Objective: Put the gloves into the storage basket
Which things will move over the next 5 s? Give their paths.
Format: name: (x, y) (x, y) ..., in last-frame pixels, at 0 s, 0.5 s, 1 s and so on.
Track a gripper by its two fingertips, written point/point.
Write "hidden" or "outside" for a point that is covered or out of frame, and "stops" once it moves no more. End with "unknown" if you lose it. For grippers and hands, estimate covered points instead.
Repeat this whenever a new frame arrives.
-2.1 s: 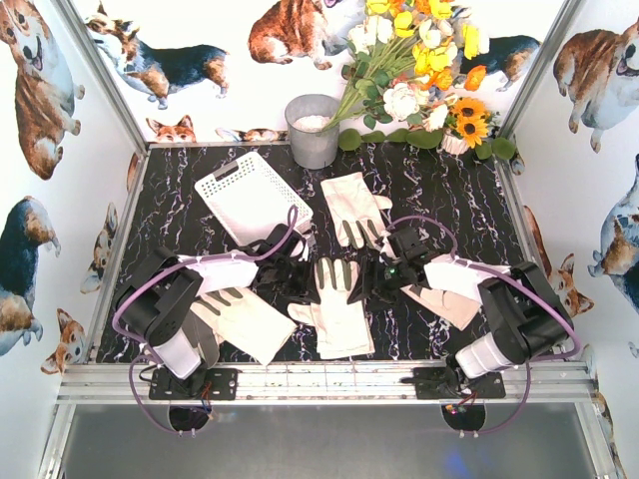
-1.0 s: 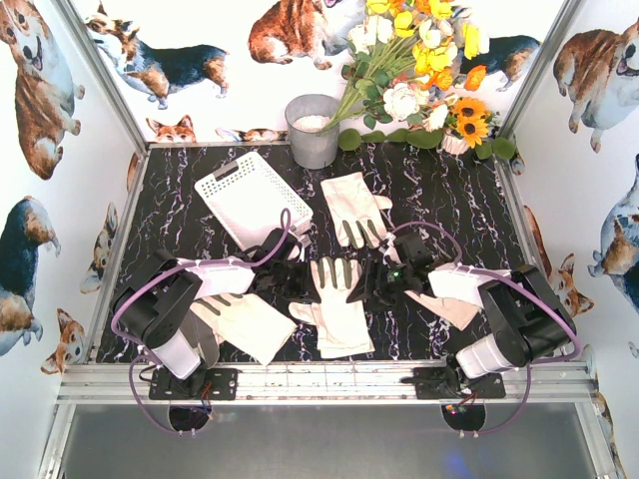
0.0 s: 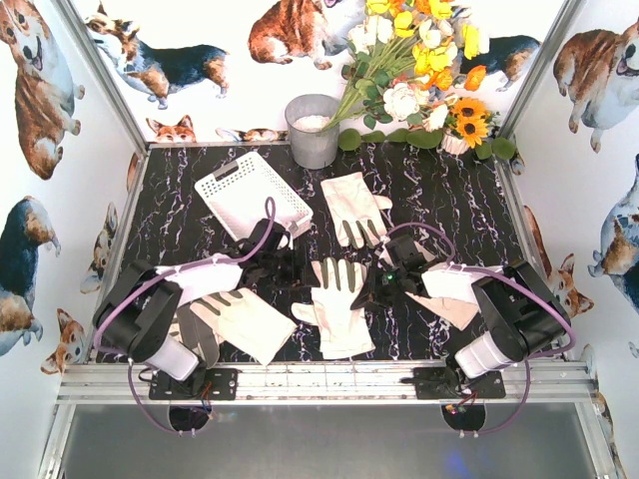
cream work glove with green finger stripes: (338, 308) (337, 306) (339, 305) (339, 301) (335, 283) (322, 263) (293, 235) (270, 210) (255, 197) (251, 189) (244, 180)
robot's left gripper: (303, 287)/(319, 284) (312, 286)/(323, 282) (320, 292)/(322, 292) (324, 287)/(324, 287) (321, 270)/(321, 270) (304, 251)/(304, 251) (274, 226)/(274, 226) (249, 203)/(249, 203) (234, 192)/(234, 192) (234, 184)/(234, 184) (227, 174)/(227, 174)
robot's right gripper: (354, 308)/(354, 308) (353, 305)/(353, 305) (352, 305)/(352, 305) (355, 301)/(356, 301) (353, 282)/(353, 282) (334, 258)/(335, 258) (307, 229)/(307, 229) (280, 203)/(281, 202) (266, 190)/(266, 190) (262, 184)/(262, 184) (257, 175)/(257, 175)

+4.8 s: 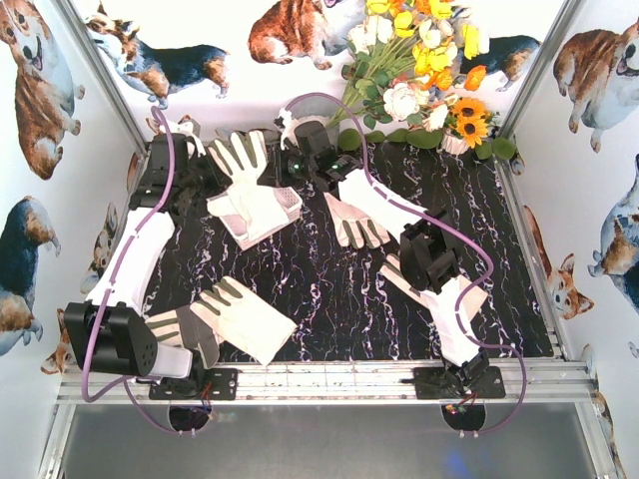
cream work glove with green finger stripes: (248, 185) (242, 180) (245, 185) (250, 194) (254, 211) (257, 217) (259, 220) (262, 220) stops
white perforated basket: (251, 198) (251, 198) (252, 198) (256, 203) (259, 217) (260, 221) (261, 220) (264, 216) (266, 214) (266, 215) (261, 218)
robot's left gripper: (231, 180)/(231, 180) (224, 169)/(224, 169) (226, 181)/(226, 181) (232, 193)/(232, 193) (237, 211)/(237, 211) (239, 213)/(239, 213) (238, 214)/(238, 214) (240, 218)/(240, 218) (245, 213)/(245, 213) (250, 213)/(250, 213) (239, 216)/(254, 208)
robot's right gripper: (259, 180)/(260, 180) (254, 169)/(255, 169) (256, 181)/(256, 181) (263, 192)/(263, 192) (269, 211)/(269, 211) (272, 210)/(272, 210) (271, 213)/(272, 213) (267, 213)/(280, 207) (271, 185)/(286, 180) (294, 202)/(308, 199) (304, 191)/(321, 188)

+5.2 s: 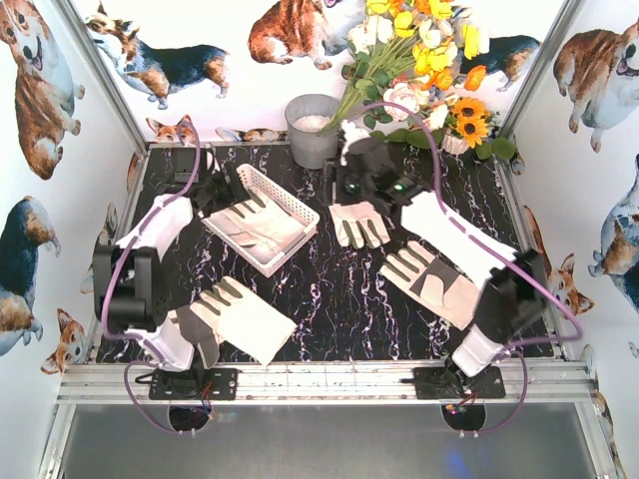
cream work glove with grey palm patch: (245, 319) (245, 319) (245, 319) (245, 319) (243, 319) (261, 307) (284, 292) (308, 276) (327, 255) (337, 230) (336, 220)
robot's left gripper: (229, 205)/(248, 197) (198, 234)/(223, 223) (209, 303)/(221, 289) (204, 317)/(212, 306) (208, 311)/(209, 309) (227, 286)/(227, 286) (281, 260)/(281, 260) (299, 245)/(299, 245) (312, 235)/(312, 235) (315, 231)/(315, 231) (289, 227)/(309, 203)
robot's right gripper: (318, 194)/(337, 191) (367, 225)/(387, 225) (376, 243)/(396, 244) (375, 244)/(394, 247) (373, 248)/(391, 251) (357, 254)/(375, 254) (319, 275)/(335, 269) (307, 278)/(330, 265) (304, 270)/(333, 257) (324, 254)/(326, 253) (335, 236)/(335, 236)

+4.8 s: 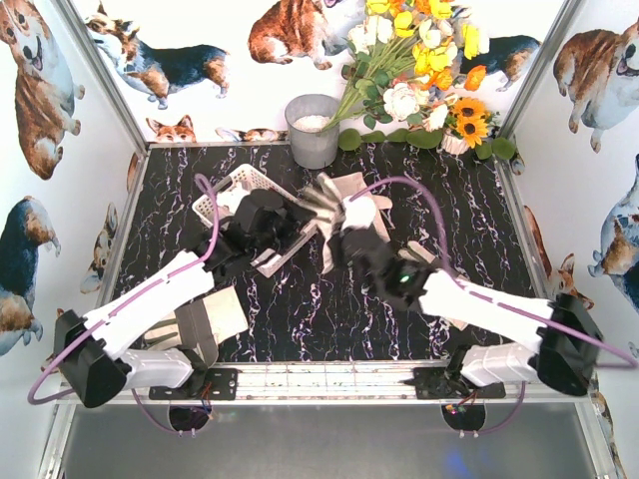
cream work glove with grey palm patch: (332, 222) (342, 217) (337, 229) (338, 234) (338, 238) (334, 243) (331, 255) (338, 288) (341, 303) stops
robot's left gripper: (302, 230)/(313, 213) (258, 223)/(283, 208) (295, 229)/(313, 231) (320, 235)/(326, 241) (328, 242)/(330, 247) (336, 246)/(335, 252) (332, 255)/(332, 255) (332, 295)/(336, 293) (315, 302)/(325, 299) (323, 300)/(327, 299) (329, 302)/(330, 301)
robot's right gripper: (329, 241)/(329, 241) (346, 231)/(346, 231) (344, 243)/(344, 243) (348, 249)/(347, 249) (347, 252)/(347, 252) (344, 258)/(344, 258) (342, 259)/(342, 258) (361, 287)/(367, 288) (361, 288)/(380, 288) (340, 293)/(361, 292) (332, 285)/(357, 282)

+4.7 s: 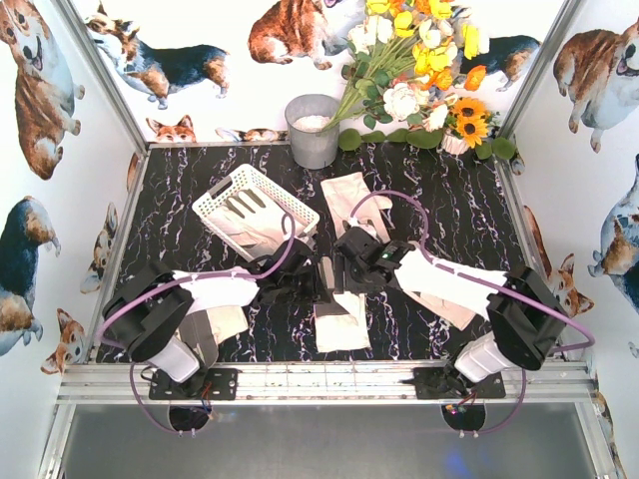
cream work glove with grey palm patch: (340, 303) (338, 306) (337, 309) (332, 312) (331, 314) (341, 309) (344, 304) stops
robot's left gripper: (327, 300)/(330, 300) (329, 301)/(329, 301) (327, 300)/(328, 300) (327, 300)/(327, 300) (328, 302)/(330, 302) (338, 311)/(342, 310) (343, 296)/(351, 296) (340, 276)/(342, 275) (332, 285)/(332, 285) stops
robot's right gripper: (338, 291)/(359, 289) (336, 285)/(361, 281) (351, 290)/(377, 286) (355, 303)/(379, 300) (367, 305)/(380, 305) (363, 273)/(371, 273) (355, 262)/(378, 263) (345, 296)/(375, 297) (345, 312)/(375, 308) (351, 309)/(370, 306) (360, 304)/(372, 305)

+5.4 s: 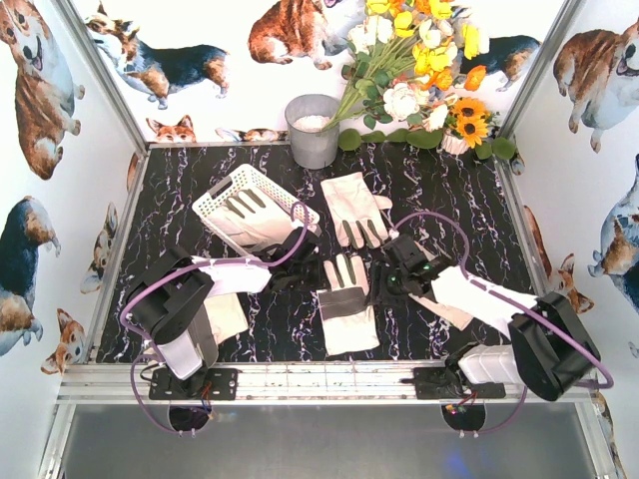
cream work glove with grey palm patch: (347, 305) (354, 305) (366, 300) (356, 299) stops
cream work glove with grey palm patch: (434, 284) (434, 284) (435, 285) (436, 285) (437, 285) (429, 279) (411, 267) (394, 255) (378, 246) stops
robot's left gripper: (330, 285)/(330, 285) (332, 287)/(332, 287) (346, 283)/(351, 283) (329, 254)/(355, 255) (225, 221)/(254, 213) (199, 245)/(230, 238) (218, 240)/(245, 232) (305, 243)/(324, 231) (327, 246)/(343, 225) (333, 245)/(349, 221) (343, 244)/(356, 217)
robot's right gripper: (366, 303)/(378, 305) (383, 306)/(383, 306) (394, 302)/(402, 304) (401, 267)/(426, 274) (428, 274)/(445, 281) (431, 284)/(439, 287) (442, 251)/(443, 251) (401, 232)/(402, 232) (382, 223)/(382, 224) (377, 214)/(377, 214) (371, 222)/(371, 222)

